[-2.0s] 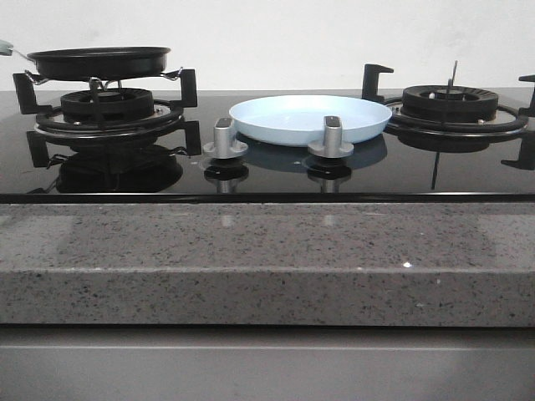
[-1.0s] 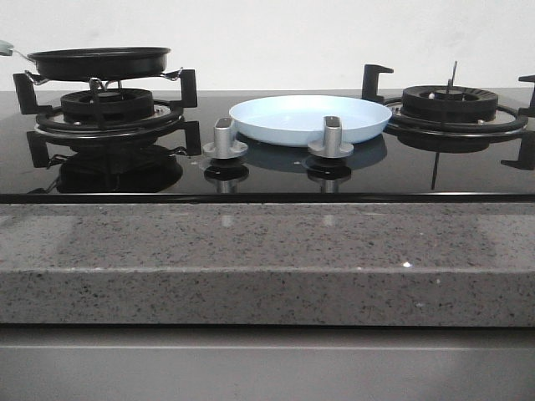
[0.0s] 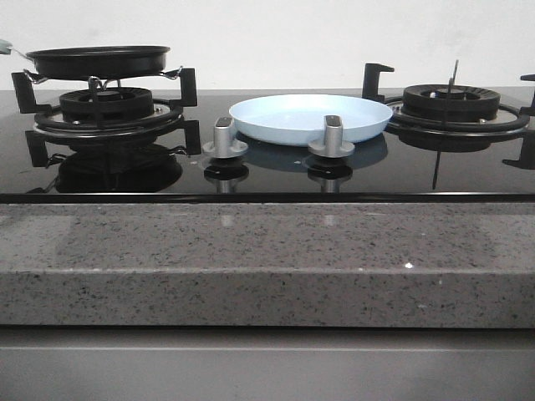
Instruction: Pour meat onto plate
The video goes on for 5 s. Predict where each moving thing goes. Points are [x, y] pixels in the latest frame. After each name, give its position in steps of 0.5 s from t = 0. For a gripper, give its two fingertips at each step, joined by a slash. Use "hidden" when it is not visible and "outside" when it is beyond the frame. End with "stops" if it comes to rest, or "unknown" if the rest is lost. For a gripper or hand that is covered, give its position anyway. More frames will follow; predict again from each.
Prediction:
light blue plate: [310, 119] [310, 119] [310, 119] [310, 119] [310, 119] [310, 119] [310, 119] [310, 119] [310, 118] [311, 117] [309, 98]
robot's right gripper: outside outside outside outside outside [345, 72]/[371, 73] [353, 85]/[378, 84] [354, 104]/[378, 104] [365, 105]/[370, 104] [364, 101]/[366, 101] [364, 64]/[366, 64]

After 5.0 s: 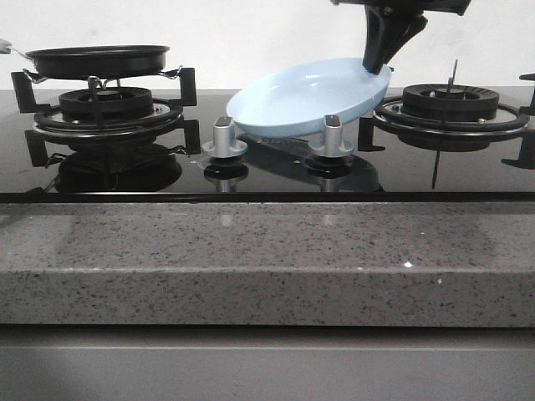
light blue plate: [309, 98] [285, 65] [294, 95] [279, 99] stops
robot's right gripper: [364, 64]/[366, 64] [348, 38]/[350, 38] [365, 65]/[367, 66] [355, 69]/[358, 69] stops

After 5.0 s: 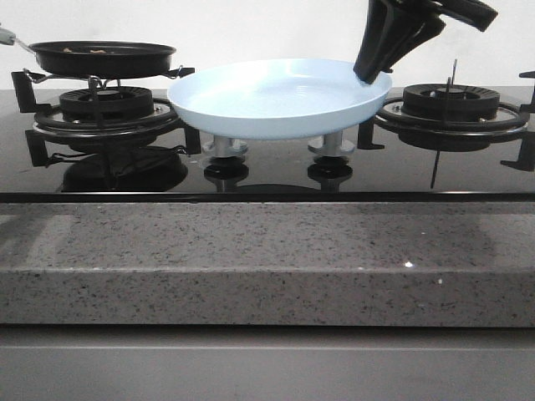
black frying pan: [101, 59] [113, 39] [154, 11] [184, 0] [210, 0] [247, 0] [235, 0] [227, 0] [234, 0] [203, 0] [133, 0]
brown meat pieces: [94, 58] [100, 38] hidden hidden [216, 25] [266, 77] [268, 92] [269, 104] stops

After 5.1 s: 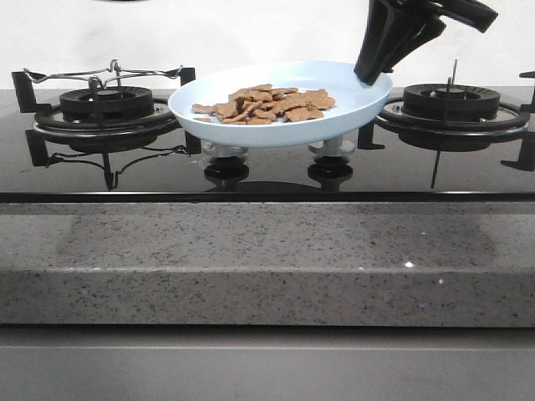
black frying pan: [121, 0] [94, 51] [94, 54] [103, 61] stops

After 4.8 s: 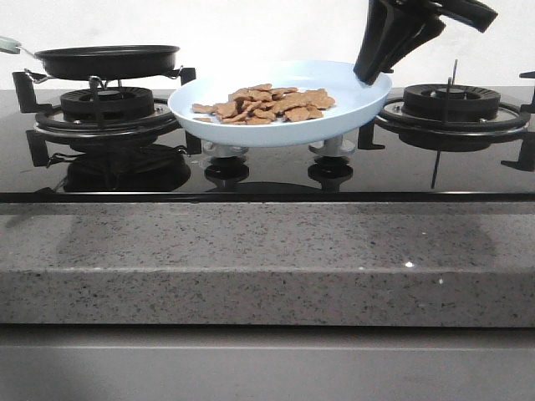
light blue plate: [280, 104] [282, 95] [282, 104] [280, 122] stops
brown meat pieces: [267, 105] [269, 97] [270, 106] [273, 122] stops
robot's right gripper: [355, 69]/[357, 70] [353, 41]/[355, 42] [347, 87]/[349, 88] [341, 92]/[354, 98] [374, 50]/[374, 50] outside outside outside stops

